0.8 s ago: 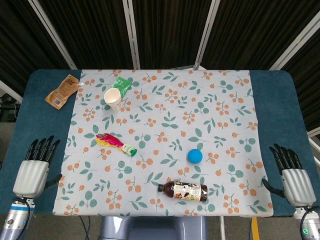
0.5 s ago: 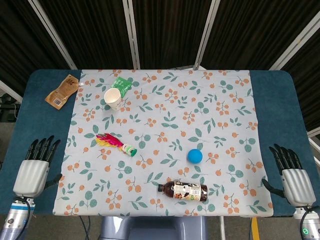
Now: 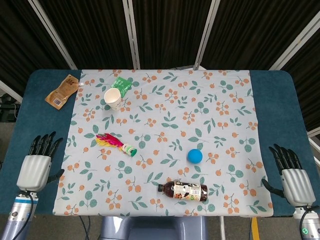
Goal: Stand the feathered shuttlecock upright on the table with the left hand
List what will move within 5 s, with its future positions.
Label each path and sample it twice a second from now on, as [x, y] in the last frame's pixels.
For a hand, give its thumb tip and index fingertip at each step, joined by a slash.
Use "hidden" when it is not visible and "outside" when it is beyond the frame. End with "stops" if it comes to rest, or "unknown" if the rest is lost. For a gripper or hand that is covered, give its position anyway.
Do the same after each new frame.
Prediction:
feathered shuttlecock: [116, 143] [116, 143] [116, 143] [116, 143] [116, 143] [116, 143] [116, 143] [116, 143] [116, 143] [119, 143] [123, 142]
left hand: [63, 170]/[62, 139] [71, 151]/[74, 133] [82, 146]/[83, 133] [92, 141]/[92, 133] [98, 140]/[98, 133] [101, 140]/[102, 134] [103, 139]/[104, 134] [103, 138]/[105, 135] [104, 138]/[105, 135] [106, 137]/[107, 133] [112, 136]/[113, 132]

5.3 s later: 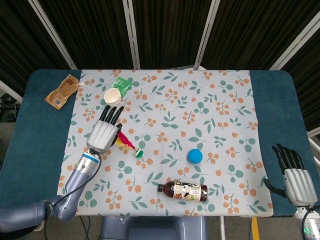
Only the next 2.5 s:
feathered shuttlecock: [126, 143] [122, 142] [126, 152] [125, 158] [130, 163] [130, 164]
left hand: [118, 135]/[119, 131] [122, 138]/[123, 134] [122, 143]/[123, 140] [121, 148]/[123, 142] [112, 143]/[117, 132] [73, 159]/[74, 133]

